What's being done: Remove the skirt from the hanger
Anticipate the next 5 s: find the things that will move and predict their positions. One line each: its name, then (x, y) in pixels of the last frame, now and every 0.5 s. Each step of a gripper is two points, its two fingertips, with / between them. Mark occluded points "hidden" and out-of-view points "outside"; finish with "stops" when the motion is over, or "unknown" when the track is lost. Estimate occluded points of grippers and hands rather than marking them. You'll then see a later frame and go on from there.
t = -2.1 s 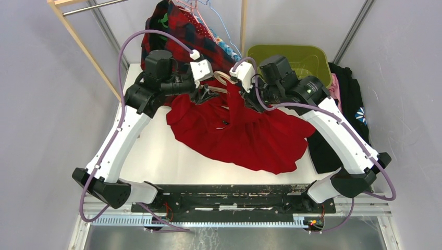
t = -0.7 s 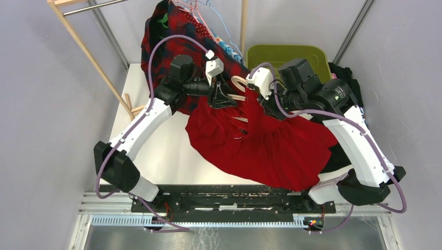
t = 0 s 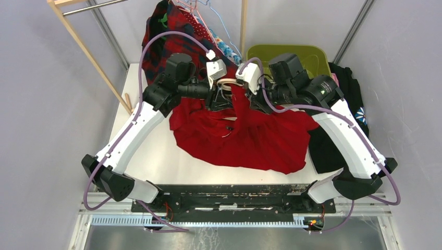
red skirt: (240, 131) (239, 131) (227, 126) (213, 131) (207, 140) stops
beige hanger: (230, 102) (229, 97) (227, 90) (226, 96) (219, 134) (225, 149) stops
red plaid garment: (182, 55) (180, 55) (178, 54) (180, 56) (184, 61) (185, 62) (186, 63) stops
robot's left gripper: (236, 99)/(237, 107) (234, 91)/(236, 100) (228, 83)/(233, 91) (225, 84)/(230, 90) (228, 86)/(228, 86) (215, 124)/(217, 130) (218, 126)/(220, 131) (211, 104)/(214, 109) (208, 103)/(211, 107) (209, 103)/(213, 107) (210, 109)/(214, 113)
robot's right gripper: (249, 106)/(250, 105) (249, 100)/(250, 99) (247, 89)/(255, 78) (246, 86)/(261, 69) (238, 88)/(252, 73) (241, 94)/(256, 78) (250, 132)/(262, 120) (253, 143)/(266, 132) (246, 137)/(261, 129) (251, 130)/(265, 133) (249, 137)/(263, 142)

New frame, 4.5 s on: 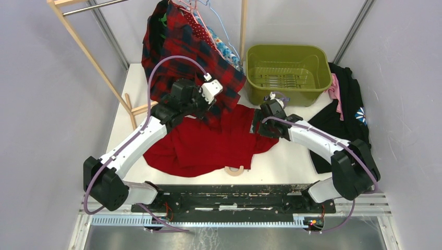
red skirt: (207, 140) (205, 140) (197, 139) (194, 141) (200, 139) (208, 133) (211, 125) (213, 123) (217, 120) (224, 115) (224, 115)
beige hanger: (225, 149) (224, 147) (221, 139) (219, 137) (220, 131) (223, 115) (221, 105) (222, 104) (224, 106) (227, 108) (229, 108)
red plaid garment: (188, 66) (188, 65) (188, 64) (188, 64) (188, 63) (186, 62) (181, 61) (181, 60) (183, 61) stops
robot's left gripper: (209, 103)/(213, 108) (210, 109)/(214, 113) (207, 107)/(211, 112) (205, 110)/(208, 114) (209, 110)/(212, 114) (213, 112)/(215, 117) (215, 134)/(217, 140) (237, 131)/(240, 137) (221, 127)/(227, 131) (219, 120)/(226, 124) (228, 118)/(237, 125)
robot's right gripper: (251, 131)/(265, 135) (248, 137)/(263, 141) (237, 121)/(247, 125) (239, 123)/(239, 123) (246, 107)/(246, 107) (239, 79)/(239, 79) (230, 65)/(230, 65) (227, 65)/(227, 65) (232, 63)/(232, 63) (238, 71)/(238, 71) (235, 71)/(235, 71)

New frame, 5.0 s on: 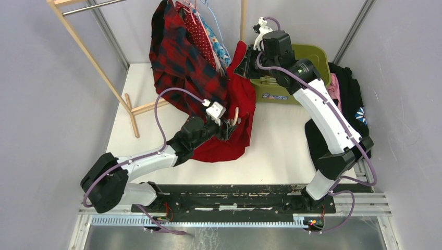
red skirt: (224, 115) (225, 113) (227, 111) (219, 131) (221, 127) (224, 123) (227, 125) (226, 122) (229, 115) (234, 108) (237, 103)
beige hanger: (229, 108) (230, 108) (231, 104) (223, 108) (222, 101) (220, 95) (218, 99) (216, 100) (218, 96) (223, 82) (231, 75)
robot's left gripper: (227, 117)/(237, 125) (219, 111)/(231, 115) (225, 110)/(225, 110) (224, 119)/(224, 119) (208, 123)/(209, 123) (220, 106)/(221, 107) (217, 115)/(217, 115) (216, 113)/(216, 114) (215, 110)/(215, 111) (217, 96)/(218, 96) (221, 88)/(221, 88)
robot's right gripper: (235, 71)/(235, 71) (230, 77)/(230, 77) (233, 76)/(233, 76) (245, 73)/(254, 71) (246, 76)/(264, 68) (238, 104)/(252, 93) (246, 85)/(248, 85) (249, 75)/(249, 75) (246, 69)/(246, 69) (254, 62)/(254, 62) (261, 59)/(261, 59)

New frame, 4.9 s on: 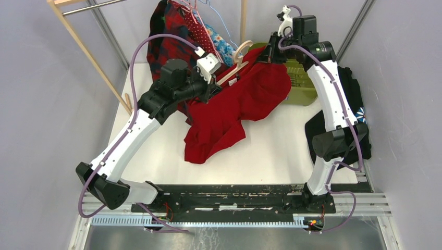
red skirt: (237, 103) (238, 106) (249, 100) (256, 94) (248, 102) (243, 103) (311, 49) (300, 50) (278, 54) (277, 63) (277, 62)
beige hanger: (231, 75) (229, 76) (239, 71) (244, 65) (226, 88) (207, 100) (208, 93) (207, 95) (210, 97) (205, 99) (184, 104)
red plaid garment: (178, 57) (178, 57) (180, 60) (180, 61) (182, 59) (186, 58) (188, 59) (186, 60) (187, 59) (186, 60) (183, 62)
red polka-dot garment: (202, 41) (203, 41) (209, 44) (213, 45) (212, 45) (211, 47) (219, 50) (216, 52) (215, 51) (213, 52) (208, 54)
blue floral garment: (220, 45) (220, 43) (226, 42) hidden (227, 43) (225, 45) (230, 46) (227, 46) (227, 47) (227, 49) (225, 52)
robot's left gripper: (220, 88)/(220, 89) (225, 86)/(226, 87) (239, 76)/(240, 76) (252, 70)/(252, 70) (220, 95)/(220, 96) (193, 107)/(193, 108) (191, 110)/(191, 110) (191, 113)/(191, 113) (195, 112)/(196, 113) (193, 114)/(193, 115) (162, 128)/(163, 128)
robot's right gripper: (260, 59)/(260, 59) (249, 65)/(249, 65) (241, 61)/(241, 61) (243, 54)/(243, 54) (237, 70)/(237, 70) (269, 53)/(269, 53) outside outside (294, 27)/(294, 27) (289, 76)/(289, 76) (284, 49)/(292, 56)

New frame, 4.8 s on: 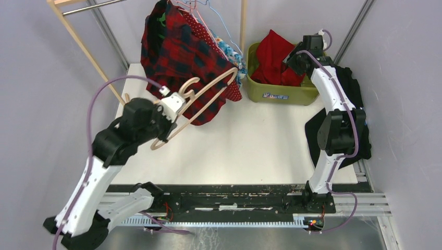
beige hanger: (194, 105) (164, 101) (143, 95) (145, 63) (135, 47) (130, 37) (121, 36) (105, 39) (101, 39) (112, 46) (133, 45)
red plaid garment: (185, 61) (178, 64) (179, 69) (181, 70) (183, 70) (184, 70) stops
red polka-dot garment: (211, 54) (201, 54) (198, 58) (197, 58) (197, 57) (198, 57) (198, 57) (198, 57) (198, 57) (198, 57) (202, 58)
blue floral garment: (227, 52) (220, 52) stops
robot's left gripper: (175, 124)/(176, 124) (157, 128)/(158, 129) (119, 136)/(120, 137) (143, 101)/(144, 101) (135, 75)/(136, 75) (133, 56)/(134, 56) (128, 53)/(129, 53) (113, 59)/(114, 59) (104, 68)/(120, 61) (107, 68)/(127, 61) (119, 38)/(142, 37)
robot's right gripper: (284, 62)/(291, 68) (281, 41)/(289, 49) (277, 42)/(286, 49) (277, 32)/(285, 39) (274, 32)/(281, 40) (273, 33)/(280, 40) (273, 34)/(280, 41) (272, 38)/(278, 44) (274, 40)/(280, 47) stops

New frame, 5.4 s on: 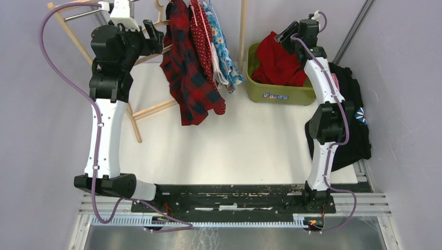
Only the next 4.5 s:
beige hanger: (149, 40) (145, 39) (141, 40) (137, 40) (134, 42) (132, 46) (126, 49) (121, 49) (113, 46) (115, 48)
red plaid garment: (188, 67) (176, 70) (179, 70) (181, 70) (183, 70) (183, 70) (183, 70) (183, 70) (163, 62) (161, 62)
red polka-dot garment: (204, 56) (194, 62) (195, 61) (197, 60) (198, 59) (198, 59) (198, 59) (198, 59) (191, 56) (189, 57)
blue floral garment: (222, 47) (218, 53) (217, 52) (217, 50) (216, 49) (216, 49) (216, 49) (216, 49) (214, 51) (216, 54)
robot's left gripper: (143, 32)/(163, 33) (122, 58)/(143, 54) (105, 81)/(125, 74) (100, 82)/(122, 75) (102, 65)/(130, 63) (106, 26)/(138, 31) (155, 23)/(178, 26) (161, 24)/(182, 26) (136, 23)/(159, 24) (147, 24)/(168, 28)
robot's right gripper: (275, 38)/(282, 44) (276, 39)/(282, 46) (275, 40)/(282, 46) (277, 40)/(283, 46) (276, 41)/(282, 47) (276, 41)/(282, 47) (276, 41)/(282, 47) (279, 41)/(285, 47) (286, 41)/(291, 47) (287, 41)/(293, 47)

